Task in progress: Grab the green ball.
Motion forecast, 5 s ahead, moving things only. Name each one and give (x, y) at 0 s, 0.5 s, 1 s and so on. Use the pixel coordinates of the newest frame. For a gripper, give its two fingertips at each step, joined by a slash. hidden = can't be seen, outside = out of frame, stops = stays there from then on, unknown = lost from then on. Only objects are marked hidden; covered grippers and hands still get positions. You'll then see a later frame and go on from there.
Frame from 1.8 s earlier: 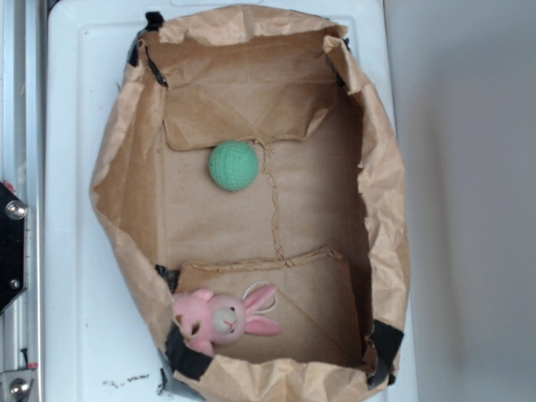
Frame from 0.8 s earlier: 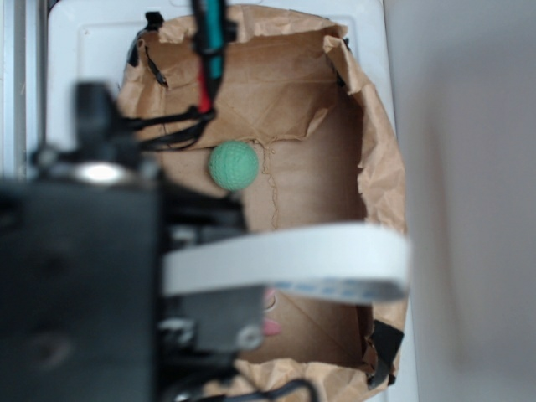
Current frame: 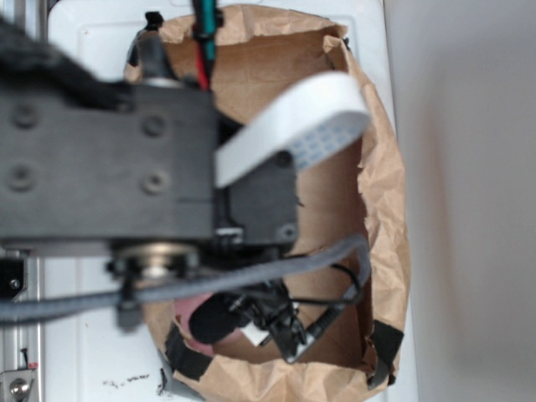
robot's right gripper: (233, 200)/(302, 276) (243, 192)/(331, 242) (254, 187)/(348, 217) (253, 187)/(347, 219) (253, 186)/(346, 217) (254, 162)/(345, 189) (254, 146)/(337, 168) (231, 141)/(309, 162) (242, 133)/(317, 152) (230, 135)/(301, 157) (213, 131)/(283, 157)

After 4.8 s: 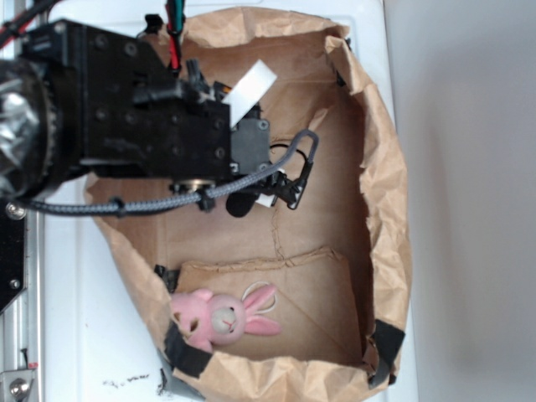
green crocheted ball: hidden hidden hidden hidden hidden hidden hidden (211, 168) (247, 169) (253, 185) (246, 181)
robot's right gripper: (216, 132)/(286, 157) (207, 137)/(277, 162) (213, 143)/(283, 167) (238, 145)/(309, 166) (231, 136)/(299, 158) (220, 136)/(286, 160) (224, 142)/(276, 161) (210, 130)/(254, 152) (275, 141)/(320, 172) (276, 146)/(314, 189) (284, 154)/(321, 203)

